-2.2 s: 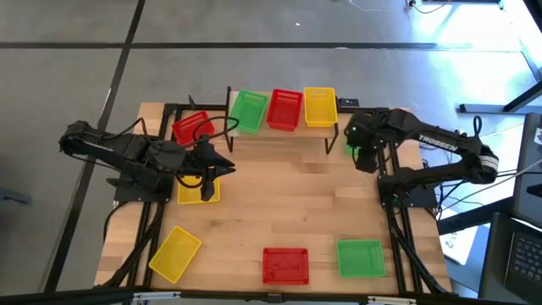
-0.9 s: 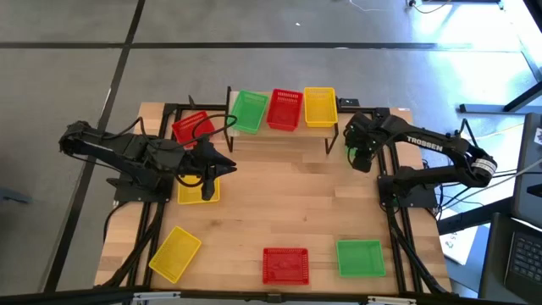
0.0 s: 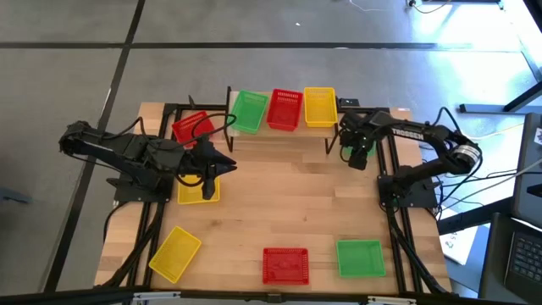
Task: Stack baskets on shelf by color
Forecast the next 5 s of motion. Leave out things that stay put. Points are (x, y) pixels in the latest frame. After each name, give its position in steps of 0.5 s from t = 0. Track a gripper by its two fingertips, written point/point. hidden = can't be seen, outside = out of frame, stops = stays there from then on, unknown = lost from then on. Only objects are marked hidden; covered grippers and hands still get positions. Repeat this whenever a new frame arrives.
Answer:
green plastic basket: (361, 141) (362, 141) (376, 147) (350, 154) (325, 161) (296, 173) (275, 187) stops
robot's left gripper: (237, 163)/(238, 166) (237, 163)/(238, 166) (237, 163)/(238, 166) (237, 163)/(238, 166) (238, 155)/(239, 158) (238, 154)/(238, 157) (238, 159)/(239, 163) (238, 159)/(239, 163) (234, 162)/(234, 165) (235, 174)/(234, 178) (251, 187)/(249, 190)
robot's right gripper: (357, 156)/(358, 151) (359, 154)/(359, 154) (373, 158)/(373, 158) (366, 168)/(366, 168) (338, 163)/(338, 163) (306, 194)/(306, 194) (284, 206)/(284, 206) (284, 207)/(283, 205) (284, 205)/(282, 200) (288, 187)/(287, 182) (310, 171)/(310, 165)

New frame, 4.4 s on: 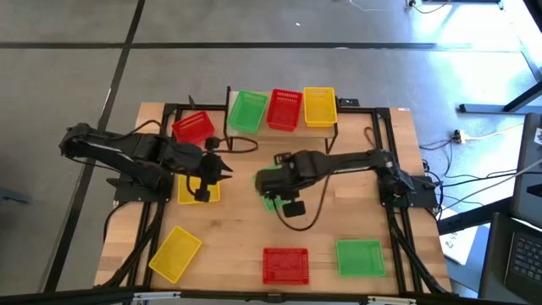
green plastic basket: (274, 188) (274, 188) (274, 188) (275, 187) (276, 186) (275, 186) (273, 186) (270, 186) (265, 156) (254, 114) (244, 99)
robot's left gripper: (233, 172)/(233, 176) (248, 183)/(246, 187) (262, 194)/(260, 196) (264, 192)/(262, 195) (265, 189)/(263, 191) (265, 189)/(263, 192) (267, 193)/(266, 194) (259, 201)/(259, 201) (255, 184)/(255, 184) (263, 121)/(263, 121) (260, 97)/(260, 97)
robot's right gripper: (283, 190)/(282, 185) (304, 175)/(304, 168) (328, 161)/(328, 154) (335, 158)/(335, 152) (335, 158)/(335, 152) (335, 158)/(335, 152) (335, 158)/(335, 152) (335, 158)/(335, 152) (335, 158)/(335, 152) (335, 158)/(335, 152) (334, 148)/(334, 141)

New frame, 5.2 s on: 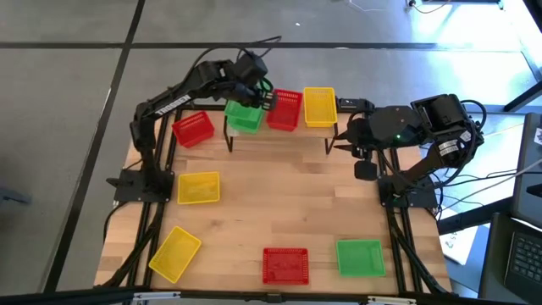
robot's left gripper: (262, 100)/(262, 100) (262, 104)/(262, 104) (258, 107)/(258, 107) (256, 105)/(259, 106) (255, 102)/(259, 103) (260, 104)/(262, 106) (256, 106)/(256, 106) (260, 115)/(260, 115) (245, 155)/(245, 155) (237, 177)/(237, 177) (238, 184)/(238, 184)
robot's right gripper: (334, 147)/(334, 140) (336, 160)/(335, 153) (336, 160)/(335, 153) (336, 160)/(335, 153) (336, 160)/(335, 153) (336, 160)/(335, 153) (336, 160)/(335, 153) (336, 160)/(335, 153) (338, 187)/(336, 180) (317, 230)/(316, 224) (316, 244)/(315, 239)

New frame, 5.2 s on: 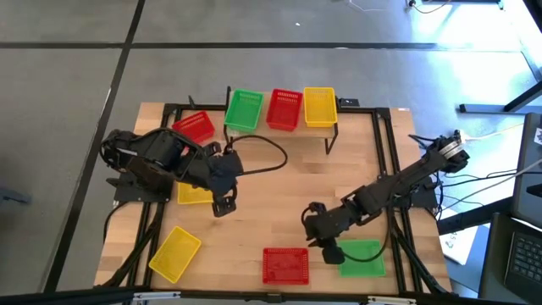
red plastic basket: (285, 266) (285, 266) (286, 265) (288, 263) (285, 252) (281, 235) (280, 198) (288, 140) (295, 99) (296, 93) (286, 96)
robot's left gripper: (238, 183)/(238, 183) (238, 183)/(238, 183) (238, 183)/(238, 183) (238, 183)/(238, 183) (238, 183)/(238, 183) (234, 176)/(234, 176) (227, 161)/(227, 161) (225, 156)/(225, 156) (227, 147)/(227, 147) (227, 129)/(227, 129) (226, 125)/(226, 125)
robot's right gripper: (309, 247)/(308, 241) (300, 249)/(299, 244) (298, 250)/(297, 245) (297, 250)/(296, 247) (293, 248)/(293, 248) (295, 221)/(295, 221) (299, 195)/(299, 195) (304, 149)/(304, 149) (310, 113)/(310, 113) (310, 106)/(310, 106) (295, 109)/(295, 109)

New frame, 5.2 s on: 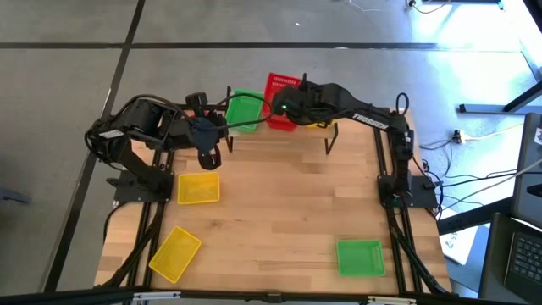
red plastic basket: (282, 97) (285, 103) (285, 108) stops
robot's left gripper: (226, 126)/(226, 126) (226, 126)/(226, 126) (226, 126)/(226, 126) (226, 126)/(226, 126) (222, 121)/(222, 121) (223, 138)/(223, 138) (220, 162)/(221, 165) (207, 180)/(210, 183) (221, 191)/(225, 194) (218, 186)/(222, 188) (217, 185)/(221, 187)
robot's right gripper: (293, 111)/(293, 111) (298, 116)/(298, 116) (297, 115)/(300, 115) (294, 107)/(298, 108) (287, 102)/(291, 101) (288, 128)/(290, 124) (289, 158)/(290, 153) (297, 204)/(296, 199) stops

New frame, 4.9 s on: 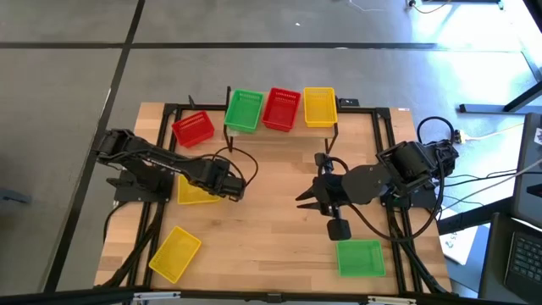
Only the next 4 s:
yellow plastic basket: (199, 188) (198, 188) (201, 183) (213, 187) (235, 195) (247, 197) (258, 200) stops
robot's left gripper: (218, 186)/(222, 187) (218, 188)/(222, 189) (215, 186)/(218, 187) (233, 202)/(233, 202) (241, 215)/(241, 215) (247, 218)/(247, 218) (258, 223)/(258, 223) stops

